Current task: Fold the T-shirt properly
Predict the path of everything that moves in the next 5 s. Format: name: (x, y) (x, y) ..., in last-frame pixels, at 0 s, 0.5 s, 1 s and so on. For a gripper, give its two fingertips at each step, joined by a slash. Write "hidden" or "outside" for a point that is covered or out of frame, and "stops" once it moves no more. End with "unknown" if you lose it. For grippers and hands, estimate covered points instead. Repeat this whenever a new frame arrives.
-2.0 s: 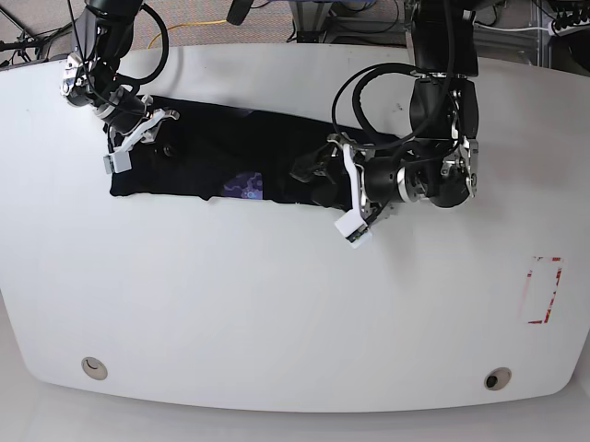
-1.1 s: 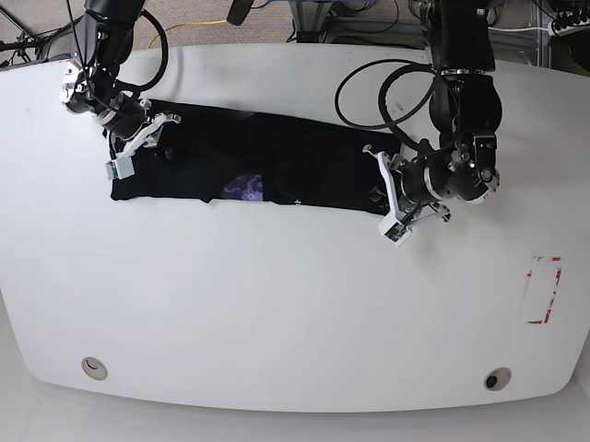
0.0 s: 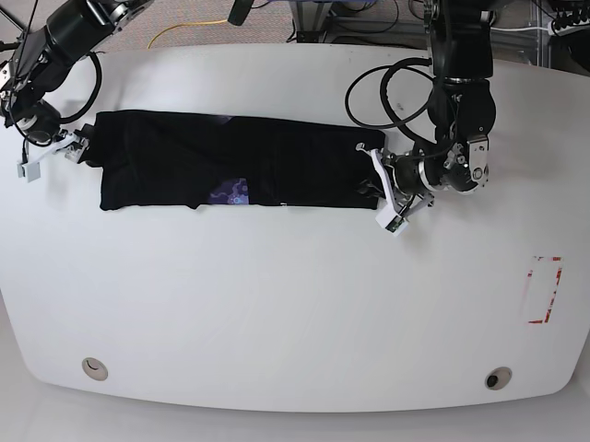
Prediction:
black T-shirt with colorful print: (240, 163) (242, 163) (243, 161) (238, 162) (221, 167) (212, 174) (216, 177) (226, 180) (230, 175) (240, 177) (279, 201)
robot's left gripper: (361, 192)/(358, 189) (364, 191)/(361, 189) (364, 192)/(361, 189) (365, 192)/(361, 190) (327, 192)/(323, 187) (282, 195)/(277, 191) (270, 197)/(265, 194) (275, 199)/(270, 196) (275, 199)/(270, 196) (287, 210)/(271, 206) (348, 257)/(330, 252)
robot's right gripper: (97, 171)/(68, 158) (108, 176)/(86, 159) (155, 175)/(129, 167) (130, 171)/(128, 170) (123, 192)/(120, 192) (163, 203)/(160, 204) (189, 200)/(186, 201) (219, 199)/(216, 200) (254, 195)/(207, 212) (224, 202)/(176, 215) (223, 193)/(175, 211)

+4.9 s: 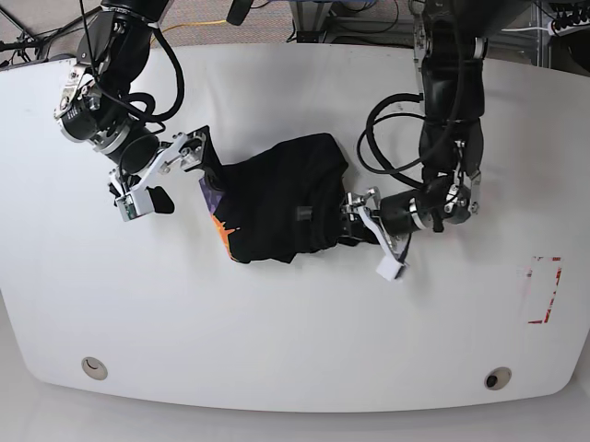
black T-shirt with colorful print: (278, 201) (282, 201) (282, 201) (282, 201) (282, 201) (276, 201) (268, 200) (272, 203) (286, 202) (313, 196) (324, 194)
robot's left gripper: (336, 244)/(318, 239) (405, 268)/(389, 266) (435, 270)/(421, 265) (365, 231)/(359, 227) (309, 178)/(304, 172) (308, 181)/(303, 175) (312, 184)/(307, 178) (317, 192)/(312, 187) (339, 233)/(334, 229) (356, 252)/(351, 247) (364, 292)/(359, 286)
robot's right gripper: (222, 193)/(173, 211) (222, 200)/(180, 215) (237, 235)/(203, 248) (252, 257)/(244, 260) (253, 268)/(250, 269) (246, 259)/(243, 260) (227, 267)/(224, 268) (228, 241)/(225, 242) (231, 199)/(229, 201) (277, 167)/(274, 169) (264, 185)/(261, 186)

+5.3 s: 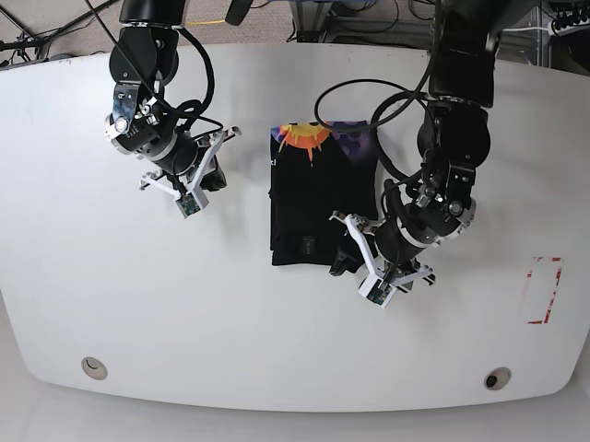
black T-shirt with colorful print: (324, 194) (325, 196) (336, 201) (404, 206) (508, 186) (580, 161) stops
robot's left gripper: (358, 290)/(336, 276) (339, 247)/(306, 235) (330, 215)/(301, 202) (409, 220)/(380, 206) (528, 198)/(504, 180) (587, 179)/(564, 163) (574, 230)/(551, 209) (485, 241)/(460, 226) (436, 160)/(410, 147) (420, 28)/(395, 15) outside
robot's right gripper: (222, 189)/(219, 190) (201, 196)/(198, 197) (197, 194)/(194, 195) (186, 196)/(183, 197) (186, 196)/(183, 196) (186, 194)/(183, 195) (185, 190)/(182, 191) (180, 182)/(177, 183) (183, 116)/(180, 117) (187, 34)/(185, 34) (190, 3)/(187, 3)

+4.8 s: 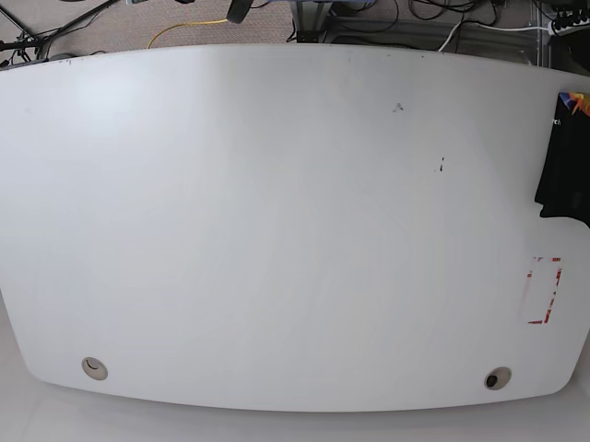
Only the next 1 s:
robot's left gripper: outside outside (409, 3)/outside
robot's right gripper: (189, 7)/(186, 8) outside outside

